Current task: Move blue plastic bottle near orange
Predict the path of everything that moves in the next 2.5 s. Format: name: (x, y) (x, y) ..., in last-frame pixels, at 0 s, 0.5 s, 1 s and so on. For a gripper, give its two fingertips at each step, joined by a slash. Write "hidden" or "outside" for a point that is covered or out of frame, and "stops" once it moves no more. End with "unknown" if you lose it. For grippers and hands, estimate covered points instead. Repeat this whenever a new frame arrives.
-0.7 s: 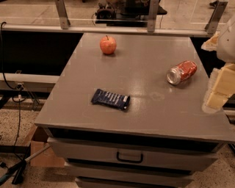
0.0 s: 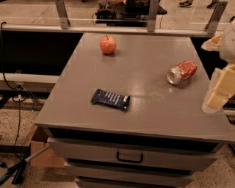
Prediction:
robot gripper: (203, 47)/(208, 109) (204, 52)/(205, 111) (205, 58)/(202, 113) (219, 52)/(216, 104) (217, 62)/(215, 85) (214, 70)/(214, 74)

